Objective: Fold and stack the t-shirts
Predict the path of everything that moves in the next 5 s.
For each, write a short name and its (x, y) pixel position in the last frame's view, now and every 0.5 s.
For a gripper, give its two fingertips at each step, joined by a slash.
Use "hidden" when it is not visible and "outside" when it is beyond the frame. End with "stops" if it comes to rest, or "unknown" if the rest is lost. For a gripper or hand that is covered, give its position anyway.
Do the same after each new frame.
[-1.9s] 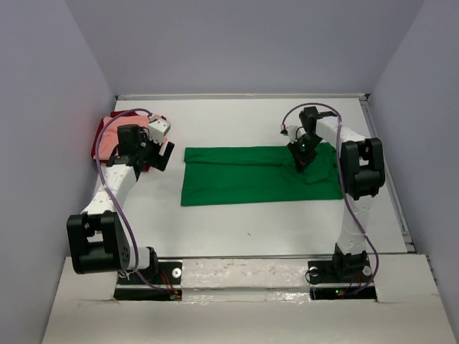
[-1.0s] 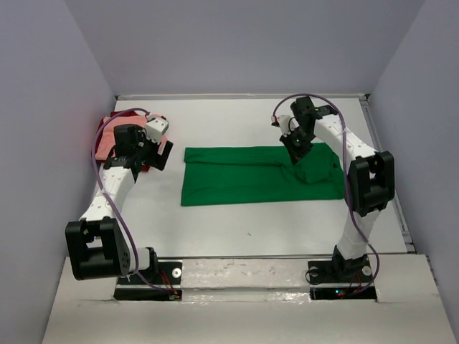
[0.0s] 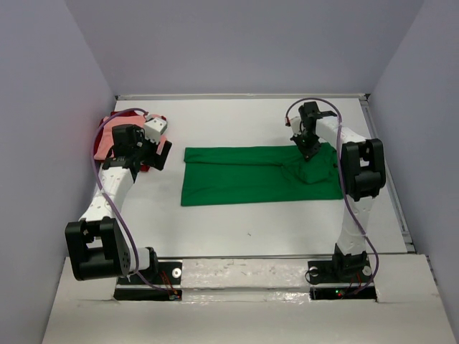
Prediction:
robot's right gripper: (307, 160)/(307, 160) (304, 163)/(304, 163) (300, 167)/(300, 167) (300, 166)/(300, 166) (297, 164)/(297, 164) (288, 171)/(288, 171) (282, 187)/(282, 187) (287, 184)/(287, 184) (289, 175)/(289, 175) (307, 181)/(307, 181) (320, 181)/(320, 181)

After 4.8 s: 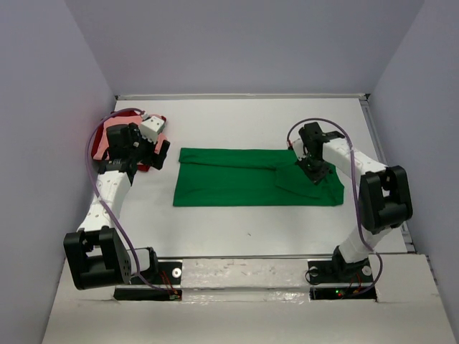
robot's left gripper: (145, 143)/(166, 155) (152, 148)/(171, 159) (169, 146)/(184, 157) (186, 154)/(198, 167) (196, 160)/(206, 173) (205, 171)/(205, 171) (192, 164)/(192, 164) (192, 158)/(192, 158) (192, 155)/(192, 155) (190, 154)/(190, 154) (181, 164)/(181, 164)
robot's right gripper: (316, 184)/(316, 184) (326, 163)/(326, 163) (331, 170)/(331, 170) (333, 166)/(339, 164) (334, 172)/(334, 172) (332, 172)/(332, 172) (326, 181)/(326, 181) (327, 188)/(327, 188) (328, 190)/(328, 190) (327, 194)/(327, 194) (326, 178)/(326, 178)

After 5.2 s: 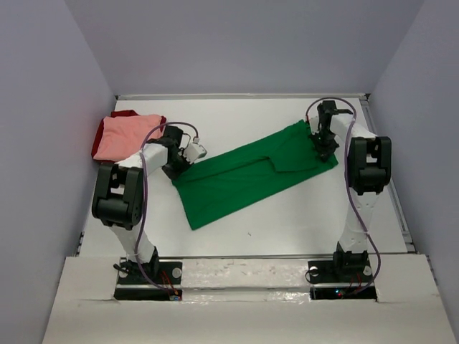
green t-shirt: (252, 173) (246, 170) (242, 169) (242, 169) (242, 169) (243, 169) (247, 168) (263, 159) stops
robot's left gripper: (176, 178)/(176, 178) (195, 195)/(195, 195) (205, 177)/(205, 177) (185, 165)/(185, 165) (176, 165)/(176, 165) (177, 166)/(177, 166) (177, 167)/(177, 167) (180, 166)/(180, 166) (183, 161)/(184, 162) (172, 149)/(188, 166) (158, 152)/(177, 168)
robot's right gripper: (323, 161)/(323, 161) (309, 138)/(309, 138) (303, 136)/(303, 136) (293, 136)/(293, 136) (256, 170)/(256, 170) (264, 180)/(264, 180) (272, 174)/(272, 174) (290, 157)/(290, 157) (285, 147)/(287, 145) (251, 164)/(254, 159) (238, 174)/(238, 174)

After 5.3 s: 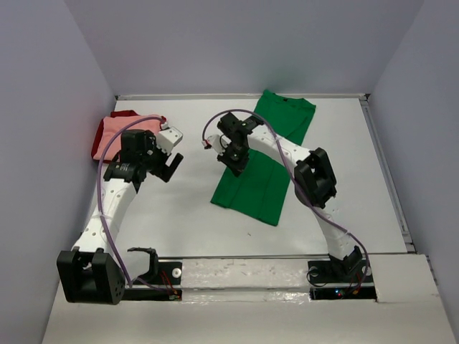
robot's right gripper: (235, 176)/(235, 176) (226, 176)/(226, 176) (227, 180)/(227, 180) (231, 184)/(231, 184) (239, 188)/(239, 188) (247, 187)/(247, 187) (257, 191)/(257, 191) (244, 185)/(244, 185) (244, 188)/(244, 188) (250, 197)/(250, 197) (263, 200)/(263, 200)

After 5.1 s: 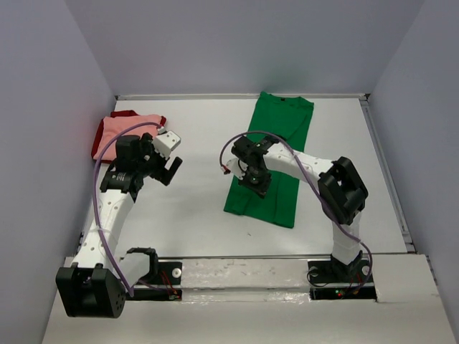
robot's left gripper: (156, 154)/(176, 169) (156, 155)/(176, 171) (156, 155)/(175, 171) (156, 156)/(175, 172) (155, 156)/(175, 172) (155, 156)/(175, 172) (155, 156)/(175, 172) (156, 157)/(175, 173) (162, 157)/(180, 173) (197, 140)/(206, 154) (242, 138)/(242, 138)
robot's right gripper: (261, 198)/(261, 198) (244, 192)/(245, 191) (240, 198)/(242, 194) (240, 200)/(242, 195) (242, 198)/(242, 198) (244, 197)/(244, 197) (251, 197)/(251, 197) (258, 208)/(260, 204) (276, 180)/(276, 180) (317, 172)/(317, 172) (327, 181)/(327, 181)

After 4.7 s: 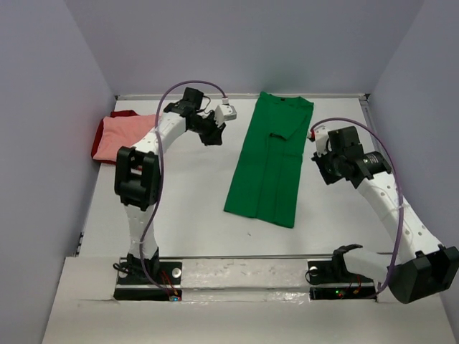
green t-shirt: (270, 160) (270, 160) (270, 160) (270, 160) (266, 167) (261, 180) (261, 183) (261, 183) (261, 183) (261, 183) (258, 179)
robot's left gripper: (223, 143)/(223, 143) (247, 135)/(247, 135) (260, 135)/(260, 135) (258, 140)/(258, 140) (252, 147)/(252, 147) (238, 174)/(238, 174) (243, 152)/(243, 152) (246, 134)/(246, 134) (245, 141)/(245, 141) (241, 145)/(241, 145) (242, 139)/(242, 139)
robot's right gripper: (325, 174)/(325, 174) (327, 183)/(327, 183) (325, 185)/(325, 185) (323, 187)/(323, 187) (322, 187)/(322, 187) (316, 187)/(316, 187) (305, 152)/(305, 152) (282, 144)/(282, 144) (275, 150)/(275, 150) (273, 155)/(273, 155) (272, 151)/(272, 151)

